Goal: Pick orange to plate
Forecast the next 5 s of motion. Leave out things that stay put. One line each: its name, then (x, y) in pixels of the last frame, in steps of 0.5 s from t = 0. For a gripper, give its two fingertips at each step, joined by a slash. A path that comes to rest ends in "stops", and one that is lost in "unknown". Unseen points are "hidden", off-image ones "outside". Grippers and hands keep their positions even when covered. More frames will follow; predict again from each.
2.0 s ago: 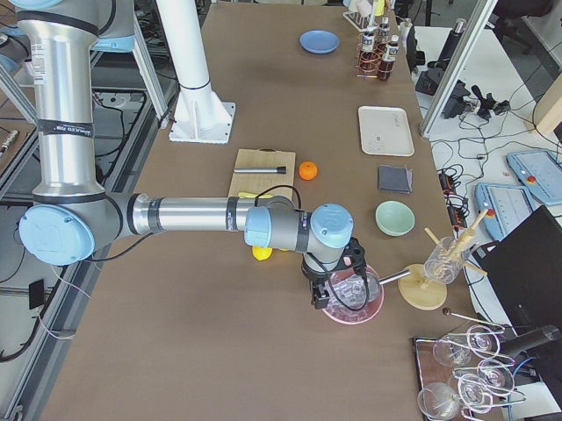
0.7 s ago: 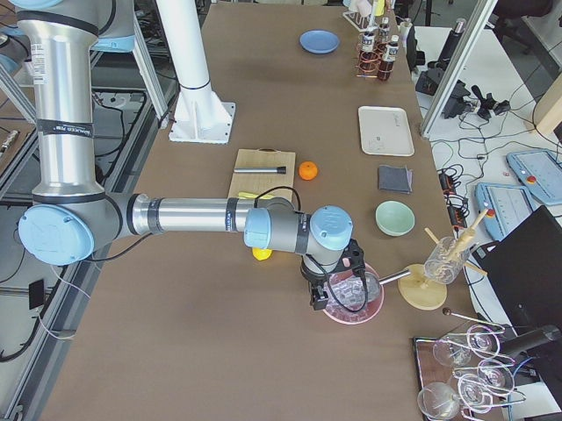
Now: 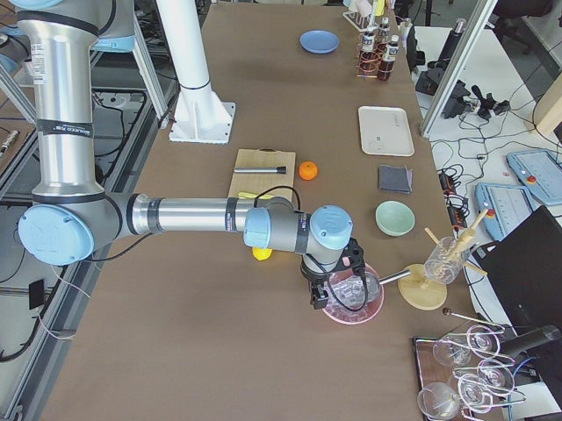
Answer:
blue plate: (319, 41) (319, 41) (319, 41) (319, 41) (319, 41) (319, 41) (320, 42) (321, 50) (314, 71) (306, 92) (299, 107)
robot's left gripper: outside outside outside (320, 8)/(318, 15) (321, 23)/(318, 30) (320, 27)/(318, 32) (319, 30)/(318, 32) (324, 32)/(324, 32) (316, 46)/(316, 47) (304, 75)/(304, 76) (292, 98)/(292, 98)
robot's right gripper: (306, 270)/(314, 301) (305, 269)/(312, 300) (308, 256)/(316, 287) (313, 231)/(319, 260) (314, 221)/(321, 248) (321, 198)/(327, 223) (322, 180)/(327, 204) (318, 170)/(322, 193) (311, 159)/(315, 180) (306, 151)/(310, 170) (300, 155)/(304, 173)

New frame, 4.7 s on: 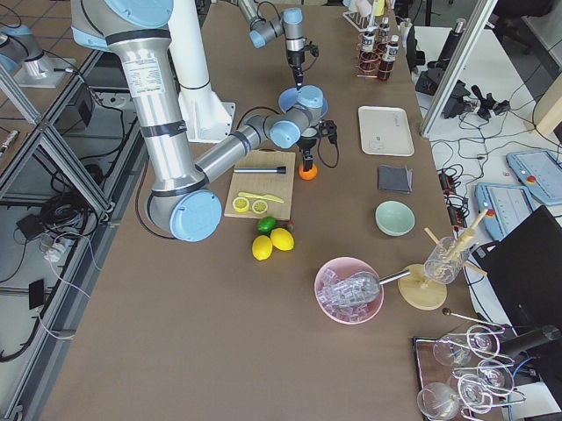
orange: (307, 170) (307, 170) (307, 170) (310, 164) (301, 146) (288, 125) (281, 123) stops
blue plate: (303, 103) (294, 112) (286, 120) (284, 125) stops
robot's left gripper: (298, 88)/(298, 89) (286, 103)/(287, 103) (281, 106)/(281, 106) (286, 99)/(287, 103) (303, 74)/(304, 80) (312, 45)/(311, 52) (313, 33)/(311, 40) (313, 33)/(311, 40) (314, 31)/(312, 38) (318, 19)/(317, 25) outside
robot's right gripper: (302, 152)/(306, 170) (301, 156)/(305, 173) (305, 162)/(309, 177) (309, 160)/(312, 172) (308, 132)/(310, 145) (290, 115)/(290, 127) (281, 115)/(281, 126) (282, 118)/(281, 129) (288, 112)/(287, 127) (313, 108)/(311, 125) (332, 165)/(337, 187)

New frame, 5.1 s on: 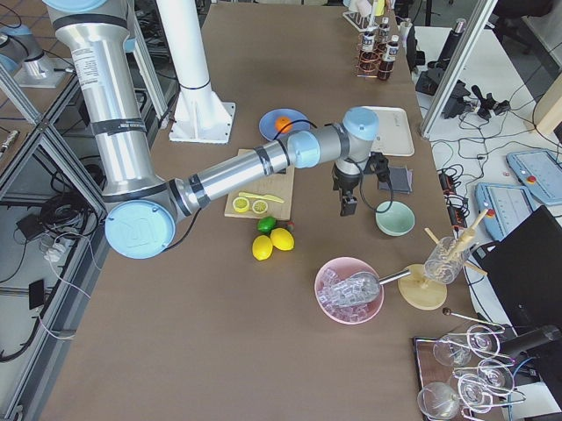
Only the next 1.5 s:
robot's right gripper: (336, 191)/(343, 214) (337, 250)/(348, 280) (335, 258)/(346, 290) (335, 259)/(345, 291)

